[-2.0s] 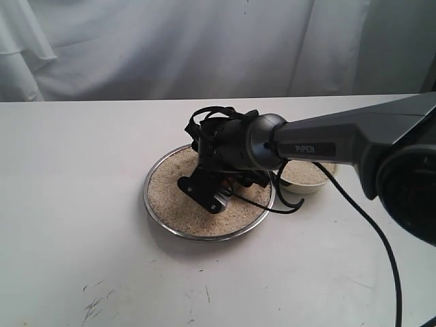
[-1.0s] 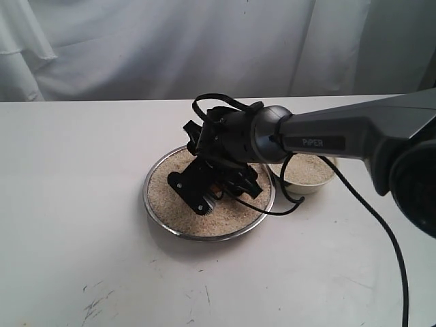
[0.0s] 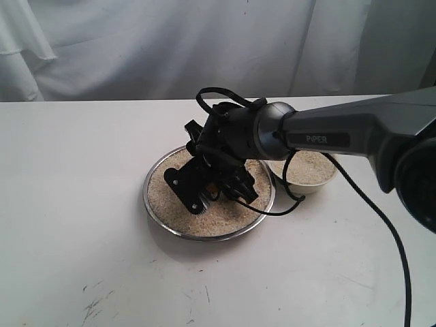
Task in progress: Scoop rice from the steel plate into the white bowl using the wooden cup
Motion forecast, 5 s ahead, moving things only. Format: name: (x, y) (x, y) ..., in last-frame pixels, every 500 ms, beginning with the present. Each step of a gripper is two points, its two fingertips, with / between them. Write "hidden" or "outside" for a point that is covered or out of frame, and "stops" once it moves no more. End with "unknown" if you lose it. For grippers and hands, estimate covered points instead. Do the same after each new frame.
wooden cup: (219, 182) (220, 178) (219, 176) (215, 171) (215, 151) (240, 130) (279, 111) (315, 106) (326, 121) (326, 131) (326, 138)
robot's right gripper: (229, 188)/(204, 158) (232, 189)/(213, 156) (224, 194)/(212, 158) (217, 194)/(210, 157) (213, 179)/(214, 144) (219, 137)/(223, 101) (270, 130)/(276, 92) (310, 137)/(318, 102) (329, 157)/(334, 122) (325, 161)/(327, 124) (331, 160)/(332, 122)

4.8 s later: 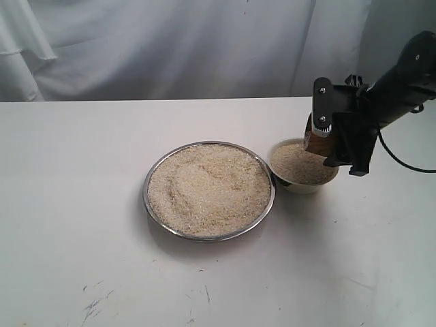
wooden cup: (325, 138) (328, 138) (330, 139) (331, 141) (326, 139) (322, 137) (321, 138) (321, 138) (309, 136) (281, 147) (252, 172)
robot's right gripper: (330, 163)/(329, 125) (338, 162)/(336, 123) (342, 161)/(338, 122) (342, 158)/(335, 118) (338, 156)/(328, 116) (353, 150)/(340, 110) (346, 148)/(329, 109) (349, 147)/(330, 109) (337, 146)/(329, 104) (289, 157)/(278, 113) (273, 178)/(257, 137)

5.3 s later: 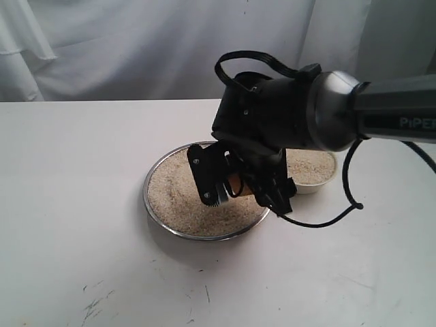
wooden cup: (244, 179) (241, 208) (225, 196) (227, 181) (223, 166) (230, 165) (230, 171) (217, 174) (205, 178) (199, 176) (198, 170)
steel plate of rice: (209, 191) (209, 191) (198, 182) stops
robot's right gripper: (274, 188)/(257, 146) (271, 220)/(254, 178) (247, 211)/(236, 170) (246, 187)/(236, 147) (245, 177)/(230, 138) (259, 154)/(237, 121) (247, 169)/(220, 142) (239, 175)/(212, 148) (231, 180)/(206, 150) (218, 184)/(202, 150) (212, 187)/(204, 151)

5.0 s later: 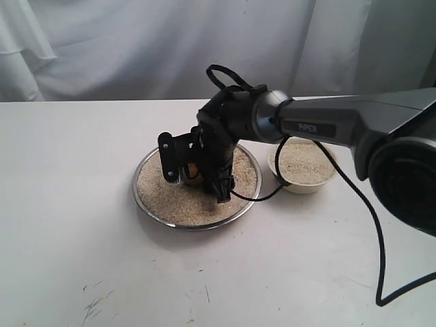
wooden cup: (198, 170) (196, 162) (194, 153) (207, 145) (243, 122) (285, 111) (306, 117) (326, 122) (333, 132) (330, 143) (332, 138)
robot's right gripper: (212, 187)/(204, 151) (206, 183)/(207, 148) (194, 179)/(199, 146) (201, 175)/(204, 144) (231, 138)/(231, 107) (287, 145)/(284, 114) (325, 152)/(324, 122) (338, 156)/(339, 124) (339, 156)/(341, 123) (335, 172)/(333, 138) (336, 167)/(337, 133)

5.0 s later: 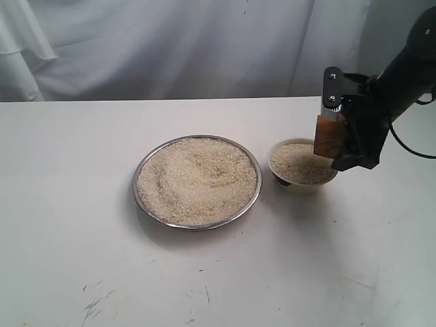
wooden cup: (332, 138) (323, 143) (325, 141) (322, 137) (318, 134) (318, 129) (319, 126) (319, 125) (319, 124) (319, 122) (314, 111)
robot's right gripper: (336, 167)/(337, 133) (334, 171)/(333, 135) (340, 167)/(339, 130) (339, 163)/(337, 125) (338, 158)/(333, 119) (341, 154)/(334, 114) (343, 148)/(336, 108) (342, 147)/(334, 106) (344, 145)/(337, 103) (344, 144)/(337, 103) (331, 142)/(334, 100)

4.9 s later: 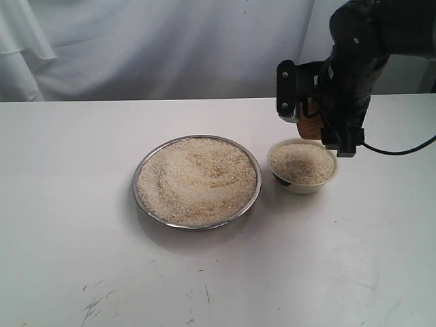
wooden cup: (314, 121) (312, 72) (318, 57) (334, 75) (339, 97) (341, 118) (346, 138) (354, 155) (362, 172) (372, 185) (386, 185)
robot's right gripper: (335, 145)/(333, 103) (309, 110)/(332, 75) (291, 83)/(330, 63) (300, 97)/(343, 85) (312, 98)/(360, 87) (299, 112)/(347, 94) (312, 147)/(358, 130) (339, 148)/(383, 132) (340, 180)/(377, 169) (338, 194)/(370, 183) (349, 194)/(382, 177)

